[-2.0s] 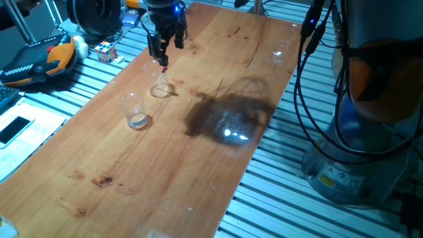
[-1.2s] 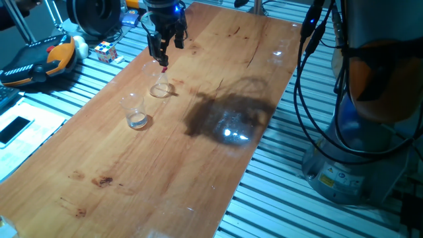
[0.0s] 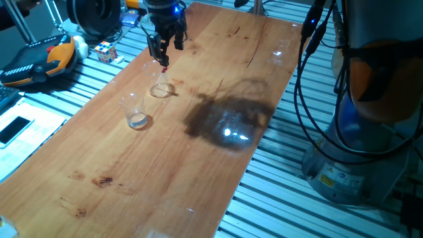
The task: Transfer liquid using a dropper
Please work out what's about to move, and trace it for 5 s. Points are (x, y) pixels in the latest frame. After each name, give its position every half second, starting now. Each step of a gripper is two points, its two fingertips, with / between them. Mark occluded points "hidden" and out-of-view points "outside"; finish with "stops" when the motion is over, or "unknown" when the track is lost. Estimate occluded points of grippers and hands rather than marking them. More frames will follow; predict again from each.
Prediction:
gripper: (164, 64)/(180, 48) (168, 63)/(177, 55) (172, 61)/(173, 60) (172, 68)/(172, 68) (173, 74)/(173, 74) (172, 74)/(172, 74) (171, 72)/(171, 72) (171, 64)/(171, 64) stops

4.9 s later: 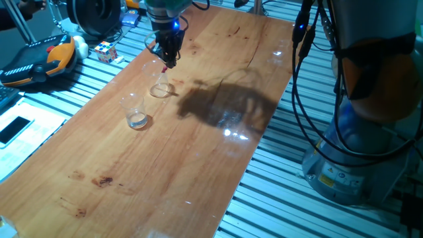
gripper: (171, 65)/(171, 65) (171, 65)/(171, 65) (171, 65)/(171, 65) (167, 64)/(167, 64) (163, 64)/(167, 61) (161, 67)/(170, 59) (161, 70)/(170, 63) (161, 74)/(170, 67) stops

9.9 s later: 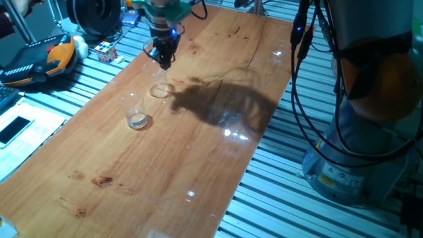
clear dropper with red bulb: (162, 73) (159, 62) (156, 55) (153, 59) (150, 65) (149, 68) (149, 68) (142, 74) (139, 82) (137, 91) (137, 100)
gripper: (165, 67)/(166, 66) (163, 56)/(163, 56) (162, 48)/(162, 47) (158, 51)/(159, 50) (154, 59)/(155, 58) (154, 60)/(154, 60) (154, 61)/(154, 60) (147, 67)/(147, 66) (143, 75)/(143, 75) (141, 83)/(141, 83) (141, 92)/(141, 92)

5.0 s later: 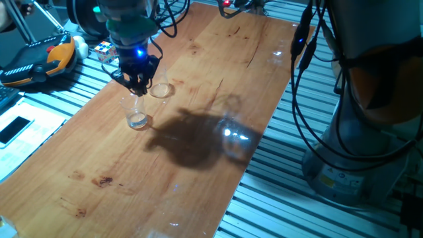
clear dropper with red bulb: (137, 100) (136, 102) (135, 103) (136, 104) (137, 106) stops
gripper: (141, 92)/(141, 92) (139, 95)/(140, 95) (138, 96)/(139, 95) (139, 97)/(139, 97) (139, 99)/(140, 99) (140, 100)/(140, 100) (139, 101)/(141, 100) (139, 102)/(142, 100) (138, 103)/(142, 101) stops

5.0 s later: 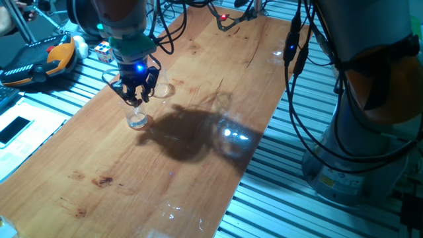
clear dropper with red bulb: (137, 109) (137, 109) (137, 109) (137, 109) (137, 109) (137, 109) (137, 109) (137, 108) (136, 106) (134, 101) (132, 95)
gripper: (136, 104)/(144, 100) (135, 104)/(143, 101) (136, 104)/(141, 102) (136, 104)/(141, 102) (136, 104)/(141, 102) (136, 104)/(140, 102) (137, 103)/(139, 102) (137, 102)/(139, 101) (136, 100)/(138, 99) (135, 95)/(137, 94) (132, 87)/(134, 86)

